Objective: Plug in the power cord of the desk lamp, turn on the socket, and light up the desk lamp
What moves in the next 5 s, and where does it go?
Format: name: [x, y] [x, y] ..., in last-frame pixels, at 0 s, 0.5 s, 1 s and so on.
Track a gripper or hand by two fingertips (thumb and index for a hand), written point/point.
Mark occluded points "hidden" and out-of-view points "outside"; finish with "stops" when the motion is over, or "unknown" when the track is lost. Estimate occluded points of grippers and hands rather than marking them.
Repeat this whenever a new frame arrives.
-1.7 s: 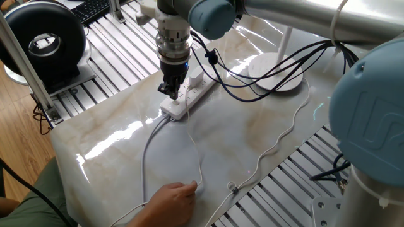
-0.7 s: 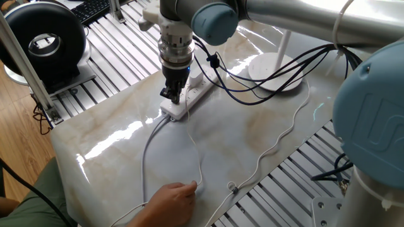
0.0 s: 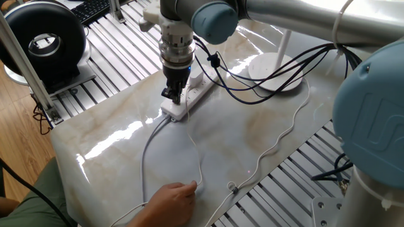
thin white power cord: [199, 165] [187, 166] [175, 166] [170, 166] stops
human hand: [196, 182]/[194, 189] [178, 181]/[180, 186] [160, 180]/[165, 183] [141, 168]/[150, 167] [128, 157]/[138, 152] [126, 158]/[135, 153] stops
gripper: [177, 102]/[177, 102] [178, 100]/[178, 100] [178, 91]/[178, 91] [188, 70]/[188, 70] [203, 52]/[203, 51] [215, 38]/[215, 38] [229, 34]/[229, 34] [242, 38]/[242, 38] [251, 41]/[251, 41] stops

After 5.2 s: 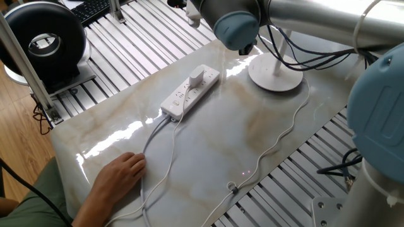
gripper: [254, 45]/[254, 44] [263, 46]/[263, 46] [267, 46]/[267, 46] [265, 40]/[265, 40] [263, 42]/[263, 42] [264, 46]/[264, 46] [265, 51]/[265, 50] [265, 54]/[265, 54] [265, 56]/[265, 56] [266, 58]/[266, 58] [266, 60]/[267, 60]

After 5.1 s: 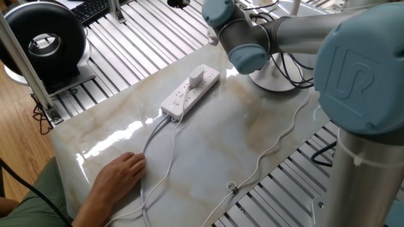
gripper: [266, 60]/[266, 60] [265, 60]/[265, 60] [265, 59]/[265, 59] [266, 48]/[266, 48] [262, 51]/[262, 51] [263, 57]/[263, 56] [265, 59]/[265, 58] [266, 57]/[266, 57] [265, 58]/[265, 58] [264, 61]/[264, 61] [264, 65]/[264, 64]

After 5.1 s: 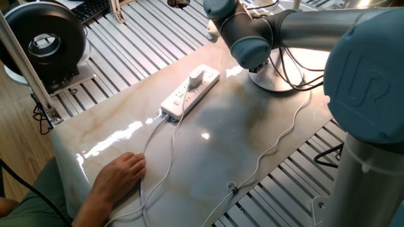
human hand: [126, 158]/[134, 153] [126, 158]/[134, 153] [126, 158]/[134, 153] [126, 158]/[134, 153] [126, 158]/[134, 153] [126, 158]/[134, 153] [126, 158]/[134, 153] [124, 158]/[133, 153] [119, 157]/[128, 152] [114, 158]/[122, 152] [113, 157]/[121, 152]
gripper: [264, 65]/[264, 65] [262, 69]/[262, 68] [261, 73]/[261, 73] [259, 77]/[259, 77] [258, 81]/[258, 81] [259, 83]/[259, 83] [259, 83]/[259, 83] [246, 85]/[246, 85] [226, 82]/[226, 81] [221, 71]/[221, 71] [217, 67]/[217, 67]

